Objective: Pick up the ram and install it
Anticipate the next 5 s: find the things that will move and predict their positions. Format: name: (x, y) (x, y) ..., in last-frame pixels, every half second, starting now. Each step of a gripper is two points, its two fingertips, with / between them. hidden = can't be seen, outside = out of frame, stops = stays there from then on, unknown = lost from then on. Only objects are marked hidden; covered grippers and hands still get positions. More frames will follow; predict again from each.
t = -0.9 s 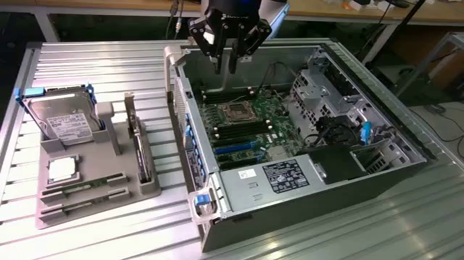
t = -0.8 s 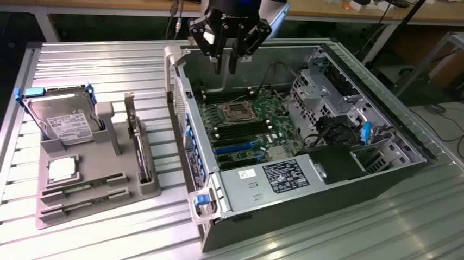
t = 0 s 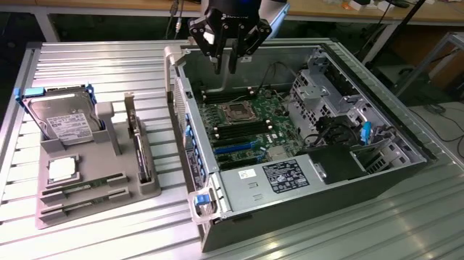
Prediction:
gripper: (218, 73)/(232, 72) (211, 74)/(226, 73) (205, 74)/(220, 73) (199, 75)/(214, 74) (191, 76)/(207, 74) (183, 77)/(199, 76) (174, 78)/(191, 77) (161, 80)/(178, 79) (155, 81)/(172, 80) (150, 82)/(168, 81) (140, 84)/(159, 83)

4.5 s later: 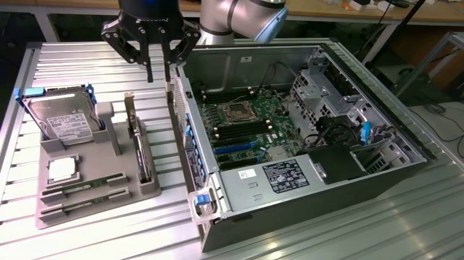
gripper: (150, 82)/(168, 81) (140, 84)/(159, 83) (131, 86)/(149, 85) (121, 88)/(140, 87) (111, 91)/(130, 89) (101, 93)/(120, 92) (90, 96)/(110, 95) (81, 98)/(101, 97) (71, 101)/(92, 99) (59, 103)/(80, 102) (51, 105)/(73, 104)

